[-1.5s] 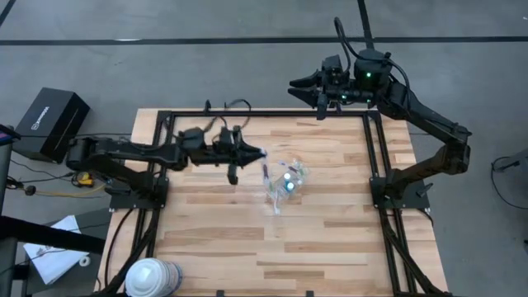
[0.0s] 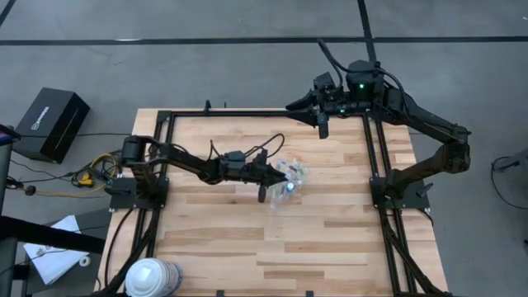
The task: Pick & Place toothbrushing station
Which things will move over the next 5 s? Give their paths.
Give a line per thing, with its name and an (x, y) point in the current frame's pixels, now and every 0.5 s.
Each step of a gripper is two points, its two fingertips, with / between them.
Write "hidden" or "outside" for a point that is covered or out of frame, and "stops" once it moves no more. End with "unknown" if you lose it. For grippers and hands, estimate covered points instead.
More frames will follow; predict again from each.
robot's left gripper: (289, 178)/(289, 178) (289, 177)/(289, 182) (288, 168)/(288, 180) (266, 140)/(265, 152) (223, 114)/(221, 125) (176, 120)/(170, 134) (147, 134)/(142, 147) (180, 148)/(177, 158) (198, 155)/(195, 164) (207, 162)/(205, 171) (211, 169)/(209, 177)
robot's right gripper: (286, 115)/(286, 109) (285, 118)/(285, 112) (286, 120)/(285, 114) (284, 111)/(284, 105) (288, 93)/(288, 85) (319, 113)/(319, 106) (378, 138)/(376, 129) (369, 154)/(368, 147) (356, 162)/(355, 154) (333, 180)/(332, 172) (332, 182)/(331, 172)

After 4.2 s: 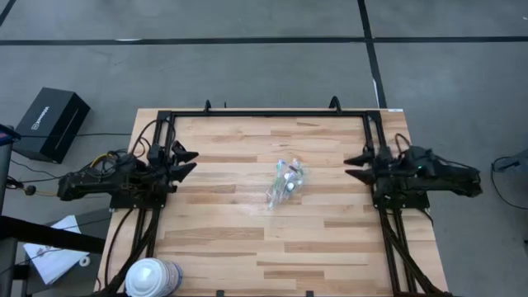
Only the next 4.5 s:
robot's left gripper: (199, 155)/(197, 164) (209, 166)/(207, 175) (211, 169)/(210, 177) (204, 165)/(201, 173) (203, 165)/(200, 173) (203, 165)/(200, 173) (203, 164)/(200, 173) (207, 167)/(205, 175) (212, 169)/(210, 177) (214, 171)/(212, 179)
robot's right gripper: (345, 170)/(344, 162) (332, 182)/(331, 173) stops

